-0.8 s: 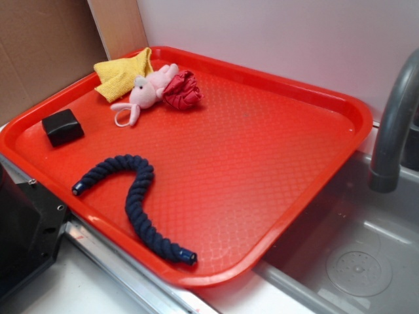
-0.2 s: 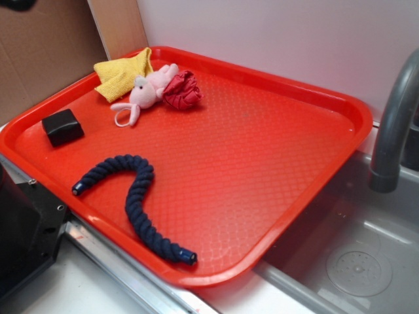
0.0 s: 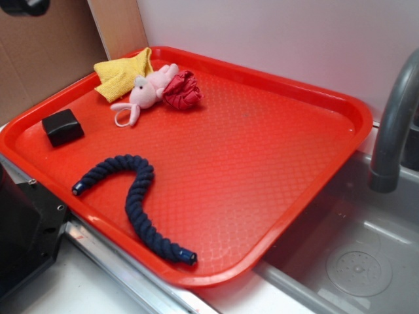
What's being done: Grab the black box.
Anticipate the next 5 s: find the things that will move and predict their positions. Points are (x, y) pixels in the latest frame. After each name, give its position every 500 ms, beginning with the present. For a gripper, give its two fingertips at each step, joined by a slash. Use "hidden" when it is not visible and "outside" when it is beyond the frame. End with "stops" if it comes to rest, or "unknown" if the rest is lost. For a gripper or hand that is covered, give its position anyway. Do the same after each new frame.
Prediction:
black box: (63, 128) (63, 128) (63, 128) (63, 128) (63, 128) (63, 128) (63, 128) (63, 128) (67, 123) (69, 121) (67, 108)
robot's right gripper: outside/(41, 13) (3, 48)/(55, 42) (7, 76)/(62, 63) (17, 94)/(68, 84) (27, 113)/(76, 102) (38, 123)/(84, 108) (39, 127)/(86, 113) (41, 131)/(88, 119) (47, 137)/(94, 127) (52, 137)/(94, 128) (51, 127)/(95, 120)

